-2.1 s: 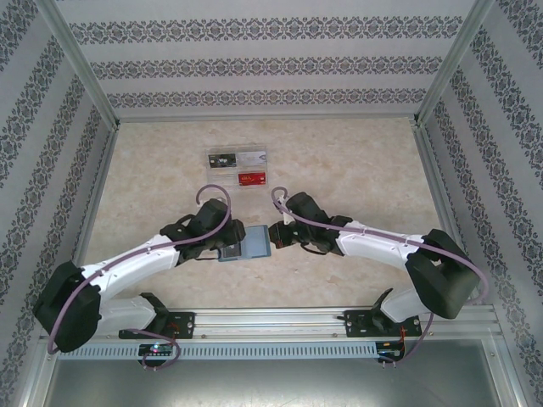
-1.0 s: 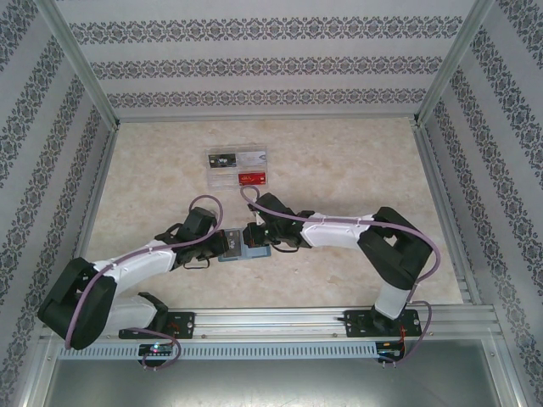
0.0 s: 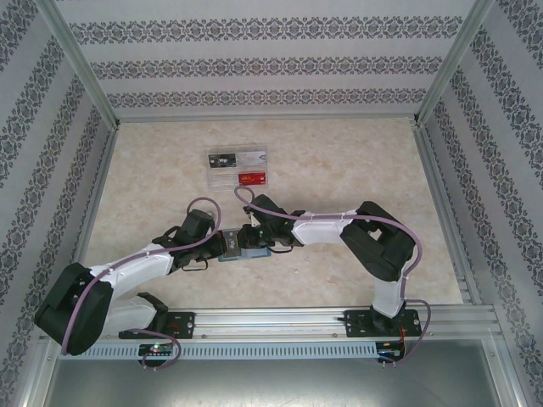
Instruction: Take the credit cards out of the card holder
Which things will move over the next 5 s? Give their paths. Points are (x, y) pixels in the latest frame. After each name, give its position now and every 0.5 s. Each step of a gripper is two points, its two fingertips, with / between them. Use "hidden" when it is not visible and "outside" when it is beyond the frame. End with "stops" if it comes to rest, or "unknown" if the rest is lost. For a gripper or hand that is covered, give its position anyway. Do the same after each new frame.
black credit card: (231, 243) (231, 243) (231, 243) (236, 243) (249, 236) (256, 215) (251, 192) hidden hidden hidden hidden
robot's left gripper: (224, 245)/(224, 245) (224, 248)/(224, 248) (223, 248)/(224, 248) (223, 248)/(223, 247) (223, 247)/(223, 247) (218, 243)/(227, 241) (195, 241)/(221, 234) (167, 250)/(193, 238) stops
robot's right gripper: (239, 242)/(243, 242) (239, 243)/(242, 243) (239, 244)/(240, 244) (246, 243)/(246, 243) (258, 237)/(258, 237) (266, 213)/(266, 212) (246, 177)/(246, 176) (230, 159)/(230, 158) (225, 160)/(225, 160) (230, 161)/(230, 160) (230, 160)/(230, 152)

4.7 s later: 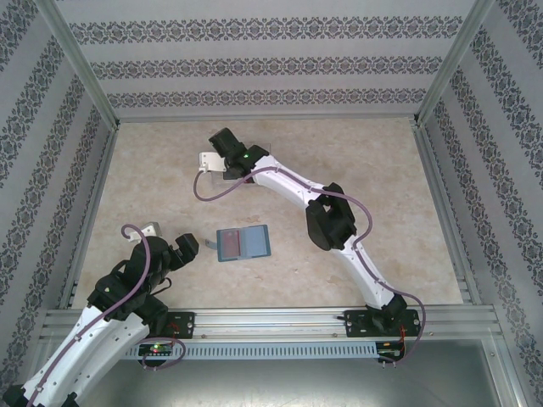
robot's left gripper: (165, 253)/(192, 240) (165, 253)/(192, 240) (169, 254)/(195, 242) (189, 247)/(211, 239) (211, 243)/(221, 239) (218, 247)/(227, 244) (220, 248)/(230, 245) (224, 246)/(234, 243) (230, 246)/(241, 243) (237, 242)/(248, 239) (226, 238)/(238, 235)
robot's right gripper: (230, 162)/(230, 158) (229, 155)/(230, 147) (234, 148)/(236, 139) (247, 146)/(256, 139) (273, 216)/(273, 216) (268, 243)/(268, 243) stops

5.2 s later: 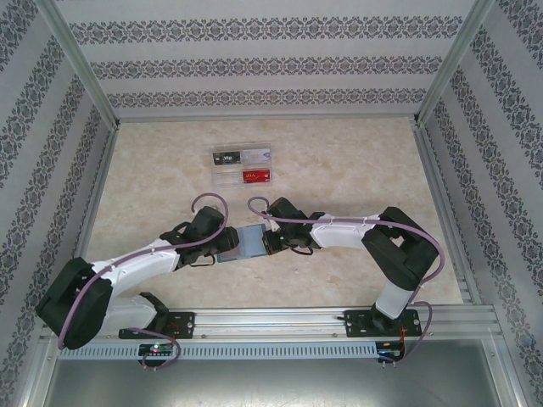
robot's left gripper: (222, 241)/(235, 238) (222, 245)/(235, 242) (229, 244)/(243, 241) (242, 240)/(253, 238) (244, 236)/(253, 235) (242, 242)/(252, 241) (244, 235)/(259, 233) (230, 234)/(245, 232) (221, 243)/(237, 240) (223, 246)/(239, 243) (230, 243)/(246, 240)

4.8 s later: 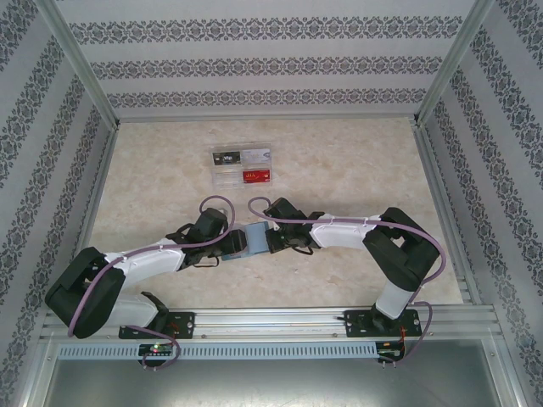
robot's left gripper: (228, 243)/(243, 241) (232, 243)/(249, 240) (250, 237)/(264, 234) (250, 233)/(264, 230) (231, 238)/(231, 238) (224, 245)/(224, 245) stops
robot's right gripper: (271, 241)/(271, 241) (269, 241)/(270, 241) (277, 236)/(277, 236) (280, 232)/(281, 232) (258, 233)/(260, 232) (241, 238)/(243, 238) (239, 242)/(242, 242) (240, 243)/(241, 243) (244, 242)/(245, 242) (256, 240)/(257, 240) (245, 236)/(249, 235)

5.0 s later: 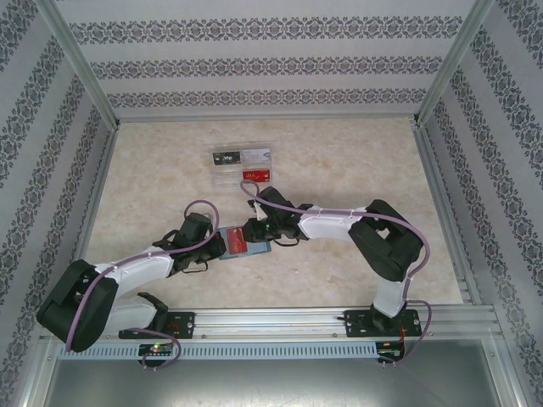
blue card holder: (244, 241) (244, 241) (244, 241) (246, 241) (252, 240) stops
red credit card: (237, 241) (236, 241) (236, 241) (239, 241) (246, 240) (254, 239) stops
robot's left gripper: (223, 246)/(223, 246) (223, 246)/(224, 246) (224, 246)/(224, 246) (224, 246)/(224, 246) (223, 246)/(223, 246) (223, 244)/(224, 244) (230, 248)/(230, 247) (232, 247)/(232, 247) (231, 244)/(232, 244) (241, 241)/(241, 241) (244, 244)/(244, 244)
robot's right gripper: (245, 236)/(248, 235) (243, 239)/(247, 238) (243, 239)/(244, 239) (251, 238)/(252, 238) (263, 229)/(263, 229) (264, 237)/(265, 237) (257, 237)/(258, 237) (258, 236)/(259, 236) (270, 233)/(271, 233) (269, 235)/(269, 235) (264, 235)/(266, 235)

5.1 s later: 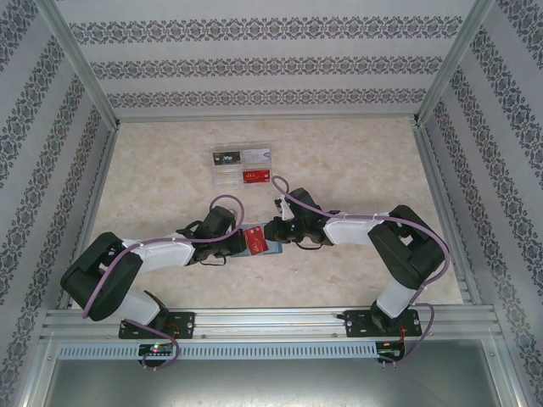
red credit card: (255, 241) (256, 241) (256, 241) (258, 238) (263, 230) (264, 214) hidden hidden hidden hidden (256, 178)
robot's left gripper: (244, 244)/(244, 244) (245, 243)/(246, 243) (249, 243)/(249, 243) (250, 243)/(250, 243) (246, 237)/(248, 237) (221, 229)/(238, 227) (197, 237)/(223, 234) (184, 242)/(211, 238) (179, 243)/(206, 239) stops
robot's right gripper: (264, 235)/(266, 235) (264, 237)/(268, 237) (263, 237)/(267, 238) (263, 239)/(264, 239) (265, 234)/(265, 234) (271, 214)/(271, 214) (264, 190)/(264, 189) (259, 183)/(259, 182) (259, 176)/(259, 175) (257, 178)/(257, 177) (261, 169)/(262, 163)

